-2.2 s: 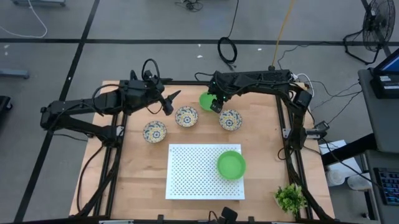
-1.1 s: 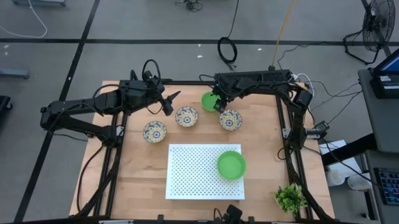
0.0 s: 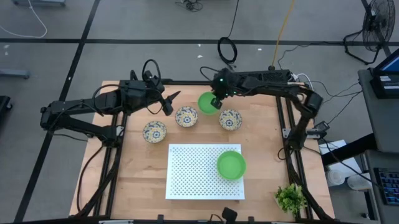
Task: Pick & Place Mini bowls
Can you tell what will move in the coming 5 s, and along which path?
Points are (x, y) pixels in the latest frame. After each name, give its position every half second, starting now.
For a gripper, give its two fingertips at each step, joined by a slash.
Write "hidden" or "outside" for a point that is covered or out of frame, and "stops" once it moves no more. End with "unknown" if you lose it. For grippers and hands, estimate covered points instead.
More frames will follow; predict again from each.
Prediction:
green plastic bowl: (209, 103) (224, 136) (239, 169) (231, 164) (224, 146) (226, 147) (231, 154) (236, 160) (232, 163) stops
robot's right gripper: (213, 92)/(213, 92) (223, 101)/(223, 101) (240, 152)/(240, 152) (232, 155)/(232, 155) (232, 147)/(232, 147) (228, 129)/(228, 129) (236, 140)/(236, 140) (236, 147)/(236, 147) (231, 149)/(231, 149) (230, 150)/(230, 148) (232, 147)/(232, 141)

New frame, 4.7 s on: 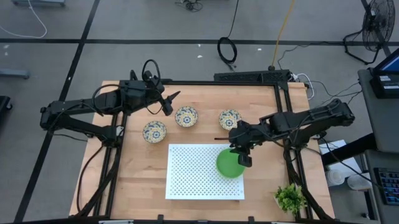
patterned yellow bowl: (231, 120) (231, 120) (231, 120) (231, 120) (231, 121) (232, 122) (229, 117) (222, 109) (215, 107) (214, 103) (219, 91)
robot's left gripper: (173, 79)/(180, 90) (173, 79)/(180, 90) (173, 79)/(180, 90) (173, 79)/(180, 90) (173, 79)/(180, 90) (173, 79)/(180, 90) (173, 79)/(180, 90) (173, 79)/(180, 90) (174, 76)/(182, 87) (187, 86)/(193, 96) (194, 93)/(199, 103)
robot's right gripper: (230, 151)/(230, 147) (235, 130)/(237, 124) (244, 114)/(247, 110) (242, 112)/(246, 109) (238, 114)/(241, 112) (237, 118)/(240, 115) (236, 113)/(236, 113) (230, 92)/(230, 92) (223, 97)/(223, 97) (224, 94)/(224, 94) (231, 86)/(231, 86)

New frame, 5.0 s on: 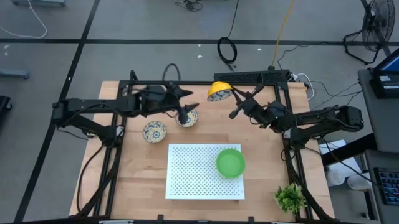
patterned yellow bowl: (219, 91) (218, 93) (217, 94) (213, 93) (206, 99) (194, 123) (185, 149) (189, 166) (187, 167) stops
robot's left gripper: (194, 93)/(199, 103) (203, 90)/(209, 102) (204, 86)/(211, 97) (202, 85)/(208, 93) (199, 87)/(200, 87) (186, 114)/(187, 115) (187, 148)/(188, 149) (183, 159)/(183, 160) (181, 159)/(182, 161) (180, 160)/(182, 162) (176, 160)/(180, 166)
robot's right gripper: (231, 86)/(231, 86) (232, 86)/(232, 86) (230, 90)/(230, 90) (224, 92)/(224, 92) (222, 95)/(222, 95) (232, 85)/(232, 85) (237, 82)/(237, 82) stops

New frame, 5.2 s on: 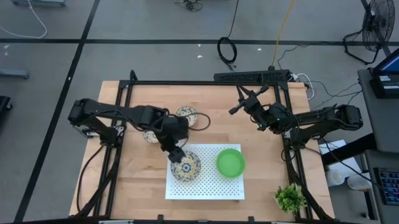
patterned yellow bowl: (186, 116) (186, 116) (186, 116) (186, 116) (186, 116) (184, 115) (179, 112) (175, 118) (183, 163) stops
robot's left gripper: (176, 156)/(180, 162) (163, 112)/(169, 120) (171, 89)/(176, 97) (177, 97)/(179, 104) (179, 109)/(179, 116) (182, 112)/(182, 113) (177, 97)/(177, 97) (168, 109)/(168, 109) (175, 150)/(176, 150) stops
robot's right gripper: (236, 82)/(236, 82) (237, 82)/(237, 82) (240, 76)/(240, 76) (243, 69)/(243, 69) (245, 68)/(245, 68) (244, 68)/(244, 68) (244, 68)/(244, 68) (242, 71)/(242, 71) (242, 76)/(242, 76) (239, 81)/(239, 81) (239, 81)/(239, 81)

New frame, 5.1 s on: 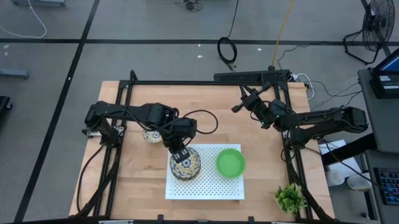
patterned yellow bowl: (155, 132) (155, 132) (155, 132) (155, 132) (155, 132) (155, 132) (155, 132) (157, 133) (158, 131) (162, 129) (167, 128)
robot's left gripper: (178, 151)/(178, 151) (178, 153)/(178, 153) (178, 153)/(179, 154) (177, 153)/(180, 158) (165, 133)/(169, 138) (150, 123)/(155, 127) (145, 122)/(150, 125) (146, 127)/(151, 130) (150, 130)/(150, 130) (148, 106)/(148, 106) (164, 121)/(164, 121)

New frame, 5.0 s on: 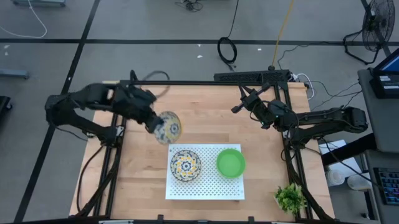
patterned yellow bowl: (167, 128) (180, 147) (183, 161) (184, 167) stops
robot's left gripper: (164, 121)/(164, 121) (177, 141)/(177, 142) (177, 151)/(178, 152) (178, 155)/(178, 156) (179, 154)/(179, 155) (178, 152)/(181, 157) (176, 153)/(181, 161) (173, 133)/(177, 141) (154, 104)/(160, 114) (150, 114)/(154, 122) (149, 118)/(151, 126)
robot's right gripper: (239, 82)/(239, 82) (239, 82)/(239, 82) (239, 82)/(239, 82) (239, 82)/(239, 82) (239, 82)/(239, 82) (239, 82)/(239, 82) (239, 82)/(239, 82) (239, 82)/(239, 82) (227, 94)/(227, 94) (238, 100)/(238, 100) (251, 110)/(251, 110)

